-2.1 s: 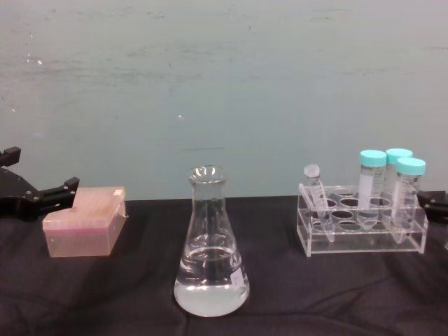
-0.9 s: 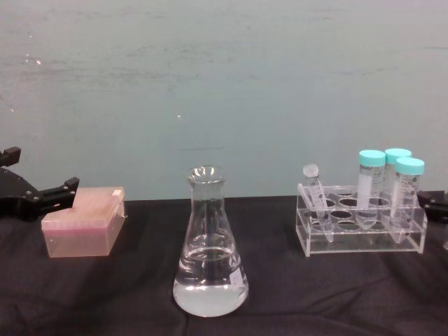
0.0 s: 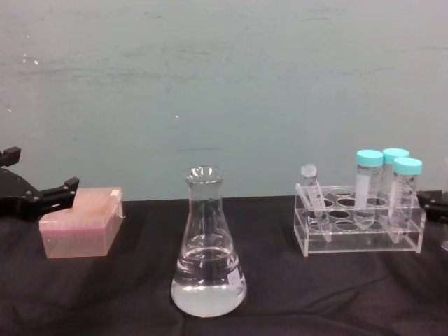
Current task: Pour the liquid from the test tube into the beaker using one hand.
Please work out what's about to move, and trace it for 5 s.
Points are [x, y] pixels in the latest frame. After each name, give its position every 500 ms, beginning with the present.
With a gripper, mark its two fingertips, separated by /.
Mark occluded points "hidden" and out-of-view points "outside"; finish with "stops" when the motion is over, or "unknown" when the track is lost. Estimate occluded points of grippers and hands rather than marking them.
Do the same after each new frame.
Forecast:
right gripper: [420, 198]/[447, 167] [420, 198]/[447, 167] [374, 184]/[408, 151] [327, 169]/[368, 135] [305, 176]/[346, 143] [289, 189]/[329, 158] [282, 195]/[317, 167] [286, 191]/[312, 171] [290, 188]/[308, 175] [295, 185]/[306, 176] [295, 185]/[306, 176]

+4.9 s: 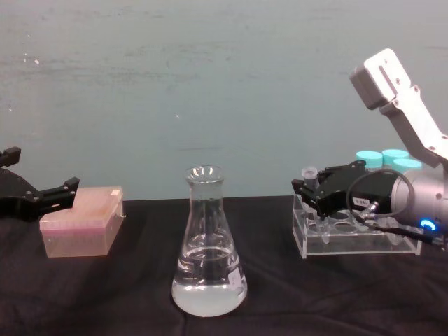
small clear test tube: [317, 204] [317, 204] [320, 203] [320, 199] [318, 187] [313, 160] [295, 128] [273, 127] [259, 131] stops
right gripper: [295, 185]/[306, 176] [295, 185]/[306, 176] [298, 184]/[308, 175] [298, 180]/[309, 171] [295, 167]/[307, 159] [291, 141]/[303, 132] [271, 108]/[284, 99] [242, 112]/[253, 99] [221, 125]/[228, 106] [222, 131]/[227, 110] [219, 134]/[222, 112]

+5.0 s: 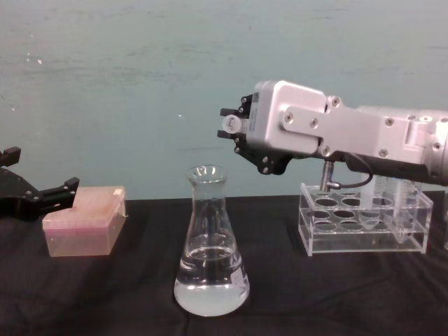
small clear test tube: [260, 129] [257, 126] [250, 126] [246, 127] [243, 127] [242, 129] [240, 125] [238, 125] [237, 125] [239, 125] [263, 92]
right gripper: [219, 134]/[222, 112] [215, 133]/[217, 111] [209, 136]/[209, 113] [206, 140]/[206, 118] [203, 144]/[202, 122] [202, 146]/[201, 125] [202, 143]/[200, 123] [200, 144]/[198, 123] [200, 146]/[198, 125] [200, 144]/[199, 123] [222, 88]/[227, 67]

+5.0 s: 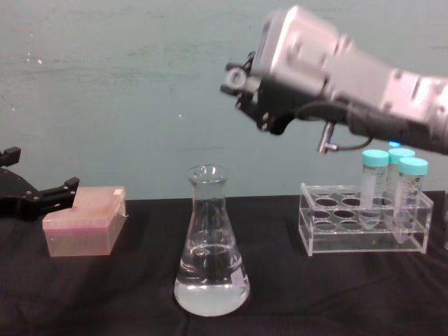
small clear test tube: [263, 92] [306, 82] [324, 122] [333, 146] [332, 159] [329, 171] [326, 178] [322, 200] stops
right gripper: [222, 88]/[227, 67] [281, 61]/[293, 52] [304, 98]/[317, 92] [315, 121]/[329, 117] [314, 134]/[328, 130] [311, 147]/[325, 144] [309, 154]/[322, 150] [303, 154]/[324, 146] [295, 157]/[333, 143] stops

